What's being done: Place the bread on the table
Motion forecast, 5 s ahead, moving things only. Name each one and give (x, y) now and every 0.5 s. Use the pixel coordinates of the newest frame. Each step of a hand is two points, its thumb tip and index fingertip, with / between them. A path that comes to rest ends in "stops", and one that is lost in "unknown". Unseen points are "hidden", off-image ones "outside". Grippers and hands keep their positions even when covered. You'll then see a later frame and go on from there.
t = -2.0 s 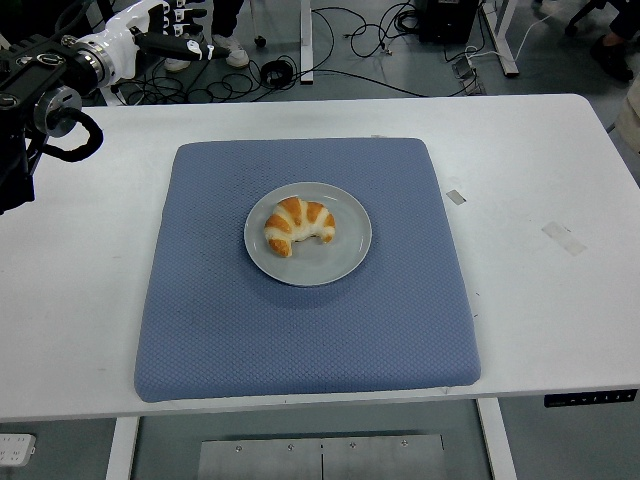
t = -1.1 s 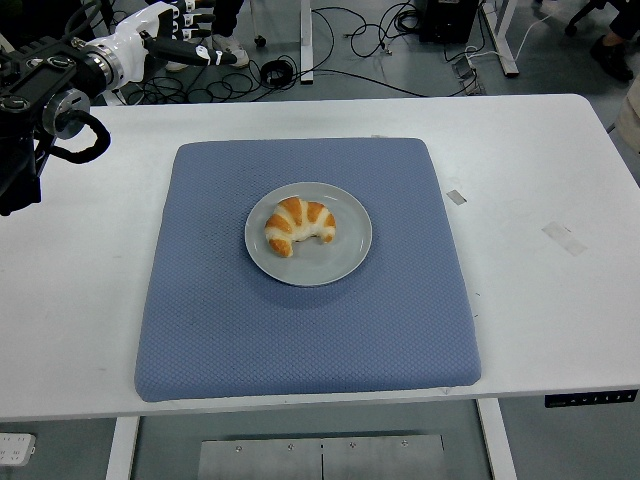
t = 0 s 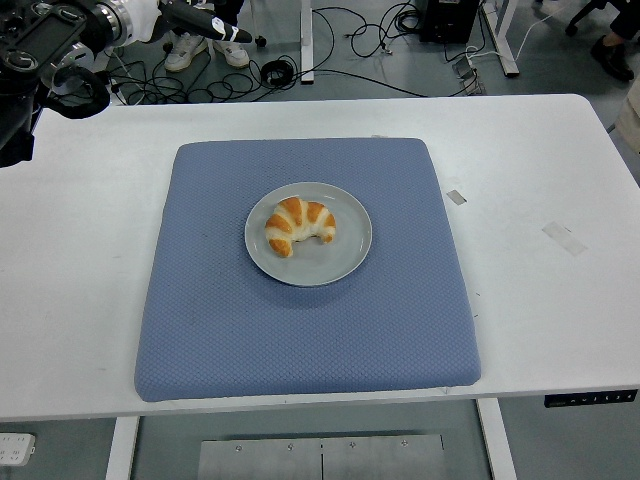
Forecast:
white and black five-fingered robot hand: (250, 38)/(228, 0) (265, 45)/(255, 0) (276, 81)/(282, 14) (300, 128)/(323, 64) (304, 177)/(332, 121) (300, 212)/(327, 160) (303, 226)/(326, 177) (311, 231)/(333, 191) (310, 238)/(331, 201) (308, 232)/(326, 208) (305, 223)/(321, 206)

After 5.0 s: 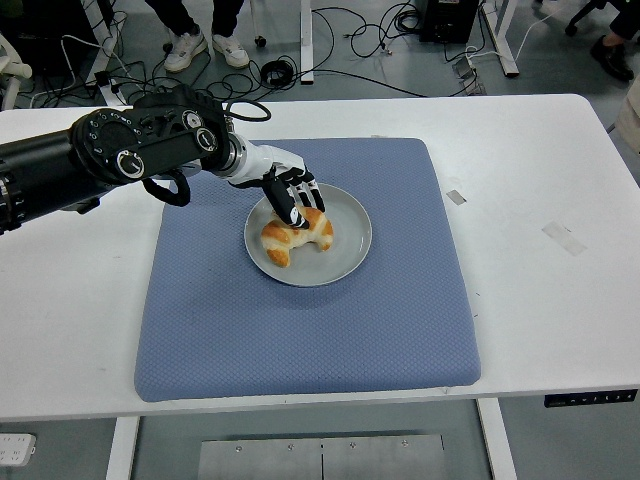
croissant bread: (296, 234) (278, 187) (228, 162) (209, 178) (205, 190) stops
white and black five-fingered robot hand: (307, 227)/(323, 210) (289, 181)/(303, 162) (236, 154)/(246, 135) (217, 169)/(225, 151) (212, 182)/(220, 162) (214, 173)/(217, 143) (214, 144)/(210, 99) (217, 85)/(202, 38) outside outside outside

